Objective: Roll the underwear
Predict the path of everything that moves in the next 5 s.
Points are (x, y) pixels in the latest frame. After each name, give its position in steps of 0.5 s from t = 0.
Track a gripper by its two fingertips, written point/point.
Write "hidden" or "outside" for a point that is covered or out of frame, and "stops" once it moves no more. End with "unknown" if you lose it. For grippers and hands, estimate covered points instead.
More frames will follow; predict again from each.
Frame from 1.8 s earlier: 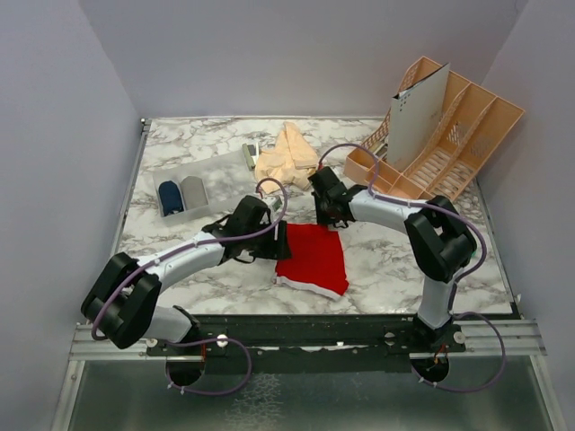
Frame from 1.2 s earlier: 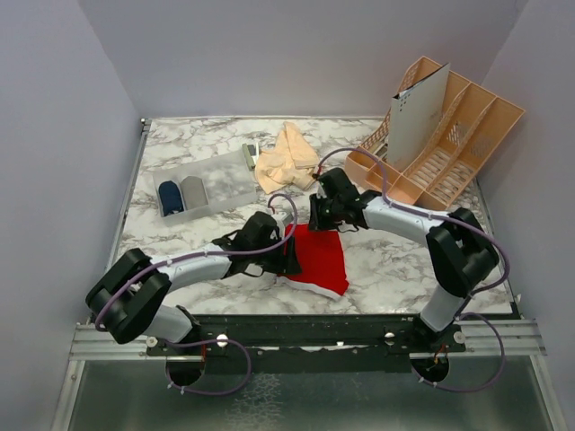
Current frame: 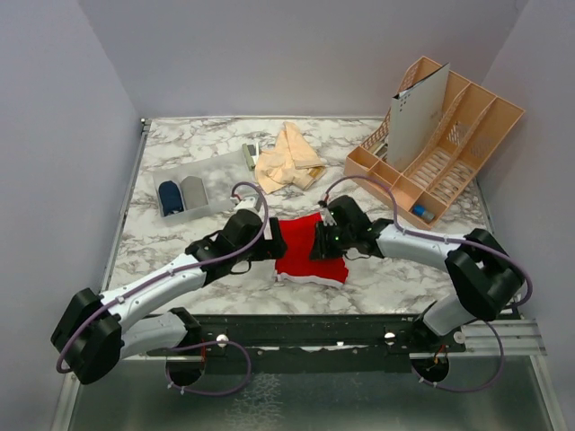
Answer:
red underwear with white waistband: (310, 252) (311, 256) (327, 255) (324, 253) (324, 253) (324, 253) (324, 253) (322, 256) stops
robot's left gripper: (258, 247)/(286, 245) (239, 250)/(267, 244) (246, 249)/(273, 242) (242, 248)/(267, 238) (239, 250)/(263, 239) (238, 252)/(262, 241) (248, 253)/(269, 242) (273, 250)/(286, 243) (280, 245)/(289, 241) (280, 240)/(285, 238) (283, 239)/(283, 239)
robot's right gripper: (309, 258)/(314, 257) (317, 278)/(321, 277) (332, 255)/(337, 255) (301, 286)/(310, 283) (301, 286)/(311, 281) (306, 290)/(312, 287) (308, 290)/(308, 290) (300, 292)/(301, 292) stops

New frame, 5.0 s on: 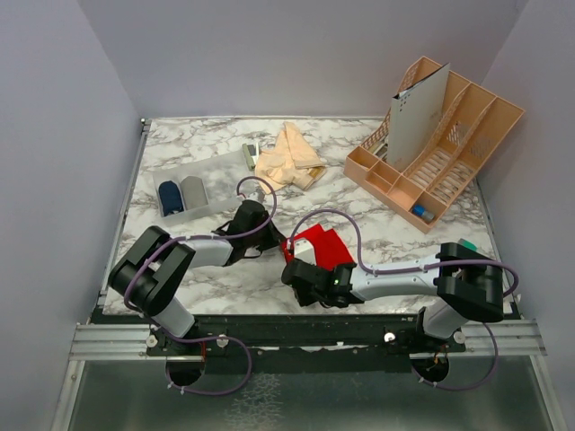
red underwear with white waistband: (320, 258) (305, 268) (288, 272) (297, 268) (306, 265) (299, 265) (278, 268) (266, 268) (275, 265) (284, 263) (291, 261)
robot's left gripper: (283, 239)/(283, 239) (264, 249)/(264, 249) (248, 250)/(248, 250) (262, 240)/(262, 240) (283, 225)/(283, 225) (259, 229)/(259, 229) (221, 239)/(221, 239) (236, 231)/(236, 231) (265, 223)/(265, 223) (280, 221)/(280, 221) (286, 220)/(286, 220)
robot's right gripper: (297, 294)/(298, 294) (286, 302)/(286, 302) (277, 307)/(277, 307) (290, 286)/(290, 286) (303, 285)/(303, 285) (281, 281)/(281, 281) (249, 300)/(249, 300) (270, 287)/(270, 287) (279, 286)/(279, 286) (290, 281)/(290, 281) (302, 279)/(302, 279)

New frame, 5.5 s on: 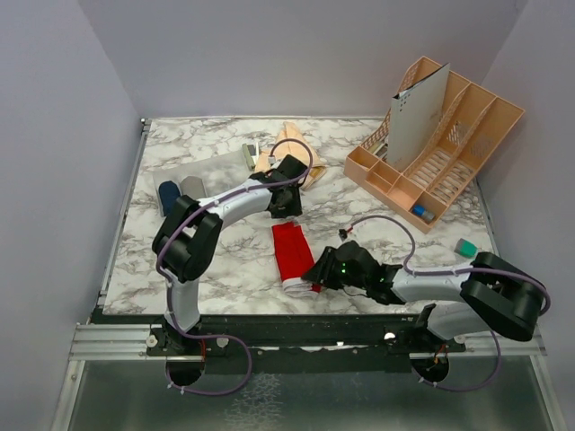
red underwear with white waistband: (295, 260) (296, 259) (298, 258) (305, 258) (309, 262) (312, 264) (312, 264) (317, 262) stops
robot's left gripper: (285, 215)/(296, 214) (278, 199)/(299, 195) (240, 229)/(263, 221) (232, 234)/(257, 226) (230, 233)/(254, 225) (229, 233)/(257, 225) (279, 202)/(302, 204) (316, 221)/(333, 229) (306, 231)/(324, 239) (299, 247)/(316, 254) (293, 267)/(310, 272)
robot's right gripper: (303, 276)/(310, 278) (302, 261)/(307, 261) (303, 260)/(303, 260) (295, 254)/(297, 253) (301, 280)/(303, 279) (327, 278)/(331, 277) (291, 297)/(309, 293) (298, 294)/(323, 296) (322, 277)/(347, 285) (329, 261)/(353, 270) (325, 249)/(350, 254)

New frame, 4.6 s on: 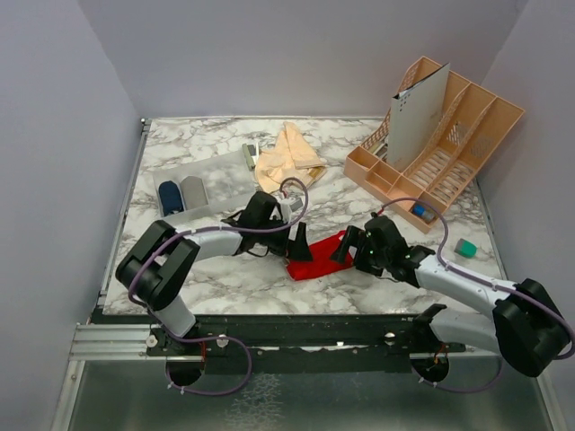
red underwear with white waistband: (323, 256) (317, 259) (313, 260) (312, 261) (312, 261) (312, 261) (312, 261) (312, 262) (312, 262) (311, 263) (309, 266)
robot's left gripper: (296, 252)/(313, 259) (296, 278)/(313, 282) (288, 278)/(305, 278) (297, 271)/(305, 271) (293, 280)/(300, 279) (301, 280)/(304, 280) (299, 283)/(303, 283) (301, 287)/(304, 286) (303, 287)/(303, 287) (305, 288)/(305, 288) (299, 295)/(299, 295)
robot's right gripper: (332, 257)/(356, 266) (315, 242)/(340, 244) (317, 230)/(342, 229) (330, 262)/(343, 264) (314, 273)/(323, 272) (308, 276)/(317, 275) (306, 281)/(315, 279) (305, 283)/(314, 280) (312, 284)/(312, 284) (305, 277)/(305, 277) (298, 282)/(298, 282)

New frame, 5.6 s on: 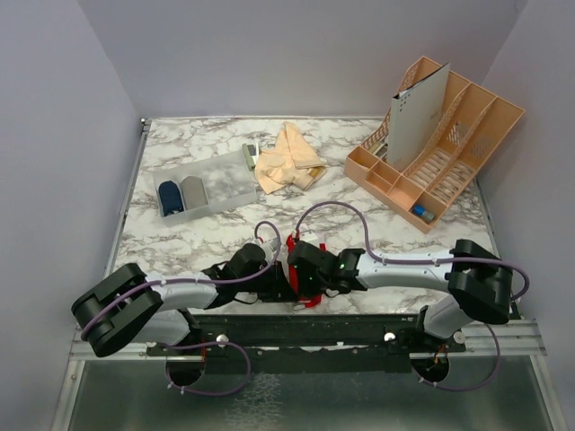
robot's left gripper: (297, 298)/(299, 298) (289, 287)/(304, 285) (288, 288)/(309, 284) (297, 274)/(313, 269) (300, 273)/(302, 273) (300, 273)/(302, 273) (300, 273)/(302, 273) (301, 273)/(302, 273) (301, 273)/(302, 273) (297, 273)/(311, 270) (293, 295)/(311, 290)
robot's right gripper: (298, 292)/(300, 291) (305, 278)/(320, 275) (319, 294)/(336, 296) (314, 292)/(330, 297) (316, 290)/(330, 297) (315, 290)/(323, 295) (315, 290)/(322, 296) (318, 288)/(325, 296) (320, 290)/(324, 295) (322, 295)/(322, 295) (321, 295)/(322, 295)

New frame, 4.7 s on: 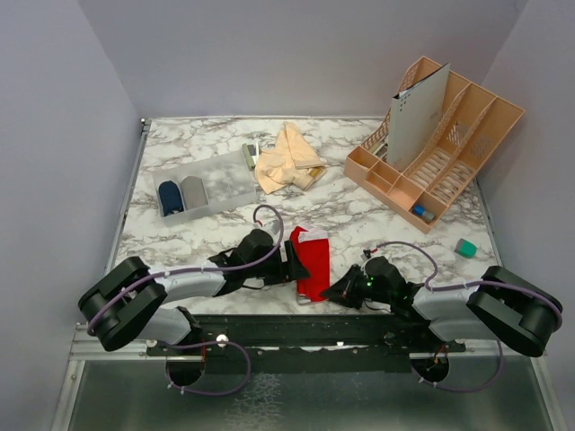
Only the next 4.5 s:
robot's left gripper: (291, 278)/(309, 274) (300, 301)/(316, 295) (297, 303)/(314, 296) (295, 302)/(310, 293) (302, 299)/(311, 293) (299, 299)/(312, 292) (297, 298)/(300, 296) (291, 296)/(298, 293) (287, 295)/(299, 288) (293, 293)/(302, 288)

